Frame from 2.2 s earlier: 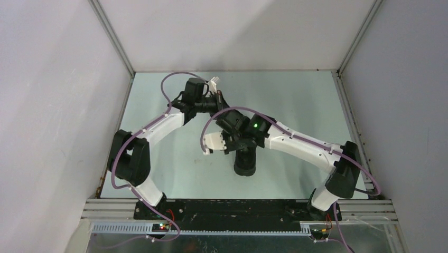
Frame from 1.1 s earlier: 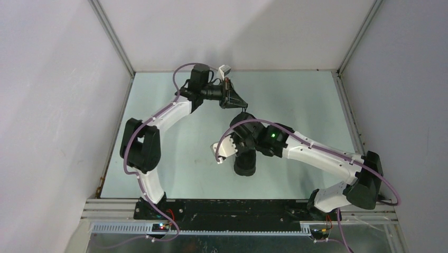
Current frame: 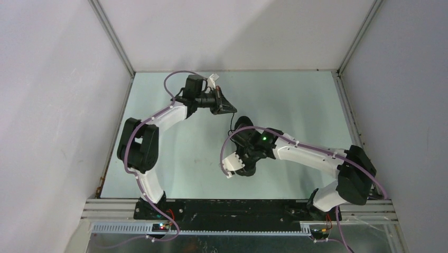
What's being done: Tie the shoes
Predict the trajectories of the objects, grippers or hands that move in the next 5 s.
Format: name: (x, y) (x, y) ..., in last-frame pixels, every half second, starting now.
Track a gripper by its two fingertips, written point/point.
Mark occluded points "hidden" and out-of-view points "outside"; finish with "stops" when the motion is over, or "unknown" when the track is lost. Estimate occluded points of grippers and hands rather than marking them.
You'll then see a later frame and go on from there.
black shoelace end: (232, 129) (230, 133) (230, 133) (231, 132) (231, 132) (230, 130) (230, 130) (230, 130) (230, 131) (230, 131) (229, 138)
robot's right gripper: (249, 158)/(246, 153) (257, 138)/(256, 126) (251, 141)/(250, 135) (259, 158)/(256, 152) (257, 153)/(254, 149) (258, 142)/(258, 142) (264, 148)/(262, 143) (258, 151)/(254, 144) (254, 140)/(254, 140) (250, 131)/(250, 131) (232, 147)/(232, 147)

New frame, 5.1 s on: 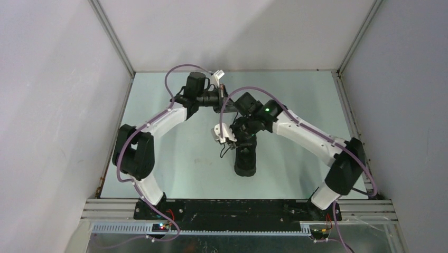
black shoelace end: hidden hidden hidden hidden hidden hidden (249, 137) (260, 136) (279, 134) (277, 142) (276, 144)
robot's left gripper: (241, 110)/(241, 110) (242, 110)/(242, 110) (242, 110)/(242, 110) (241, 110)/(241, 110) (241, 112)/(241, 112) (240, 115)/(240, 115) (239, 114)/(239, 114) (229, 116)/(229, 116) (206, 134)/(206, 134) (209, 128)/(209, 128) (212, 124)/(212, 124)
robot's right gripper: (231, 148)/(231, 148) (234, 150)/(234, 150) (238, 143)/(238, 143) (246, 135)/(246, 135) (249, 137)/(246, 131) (256, 130)/(254, 123) (248, 135)/(247, 133) (268, 129)/(268, 129) (303, 133)/(303, 133) (309, 133)/(311, 131) (265, 150)/(264, 143)

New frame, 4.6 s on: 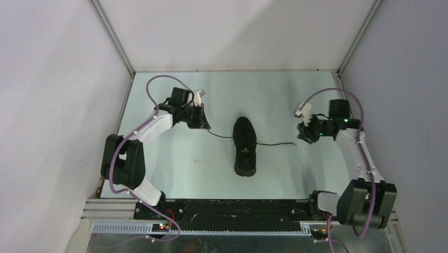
black shoe: (245, 147) (245, 147) (245, 147) (245, 147) (245, 147) (245, 146) (244, 142) (244, 138) (244, 138) (251, 145) (254, 149)
black shoelace end: (222, 136) (222, 135) (218, 132) (217, 132) (218, 131) (217, 131) (213, 131) (214, 133) (218, 136) (222, 135) (224, 137)
black shoelace end: (276, 144) (276, 144) (274, 145) (274, 145) (275, 145) (279, 140) (284, 134) (284, 142) (280, 147) (285, 150) (288, 152)
robot's left gripper: (210, 128)/(210, 128) (211, 124)/(211, 124) (201, 125)/(201, 125) (200, 126)/(200, 126) (203, 124)/(203, 124) (202, 125)/(202, 125) (188, 130)/(188, 130) (194, 127)/(194, 127) (205, 122)/(205, 122) (204, 125)/(204, 125) (207, 132)/(207, 132)
robot's right gripper: (297, 136)/(300, 131) (263, 153)/(262, 145) (265, 137)/(265, 137) (268, 135)/(270, 129) (259, 154)/(259, 144) (269, 137)/(269, 137) (288, 132)/(288, 132) (278, 143)/(279, 140) (248, 151)/(247, 142) (248, 158)/(248, 158) (253, 140)/(252, 132)

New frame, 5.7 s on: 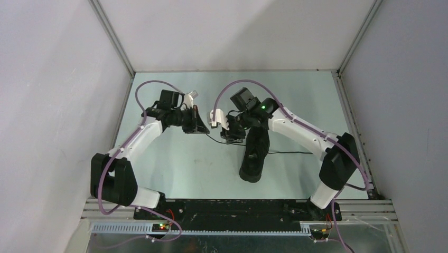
black shoelace end: (227, 143) (230, 141) (235, 135) (242, 133) (246, 129) (250, 126) (252, 126) (253, 125) stops
robot's left gripper: (209, 132)/(209, 132) (207, 131)/(209, 131) (204, 124)/(208, 128) (233, 118)/(236, 124) (241, 119)/(244, 124) (248, 125)/(251, 132) (242, 110)/(249, 123) (256, 121)/(261, 131) (254, 129)/(257, 136) (259, 136)/(261, 140) (259, 136)/(260, 140)
robot's right gripper: (226, 143)/(225, 135) (224, 144)/(224, 144) (234, 129)/(234, 129) (239, 125)/(239, 125) (247, 123)/(247, 123) (253, 118)/(253, 118) (254, 117)/(254, 117) (255, 116)/(255, 116) stops

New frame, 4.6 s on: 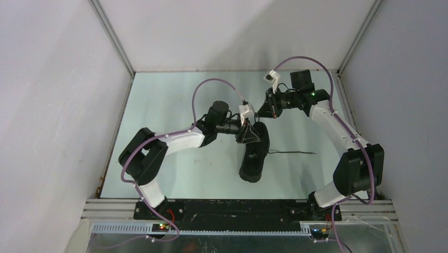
robot's right gripper: (256, 115)/(256, 115) (257, 115)/(257, 115) (258, 114)/(258, 114) (259, 114)/(259, 114) (260, 113)/(260, 113) (260, 113)/(260, 113) (260, 114)/(260, 114) (258, 114)/(258, 114) (277, 119)/(280, 117) (310, 149)/(312, 144) (297, 153)/(297, 148)

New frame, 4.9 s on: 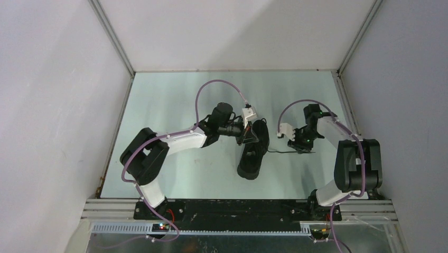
black shoelace end: (260, 127) (260, 127) (260, 129) (259, 131) (259, 132) (260, 130) (256, 135) (255, 137) stops
black shoelace end: (291, 152) (291, 151) (282, 145) (273, 140) (270, 146) (273, 158) stops
robot's right gripper: (299, 152)/(299, 147) (296, 150)/(296, 150) (283, 111)/(283, 111) (261, 118)/(261, 118) (263, 143)/(263, 143) (269, 160)/(269, 160) (274, 152)/(274, 148) (265, 138)/(266, 131) (261, 125)/(261, 125) (263, 130)/(266, 124) (268, 131)/(265, 117)

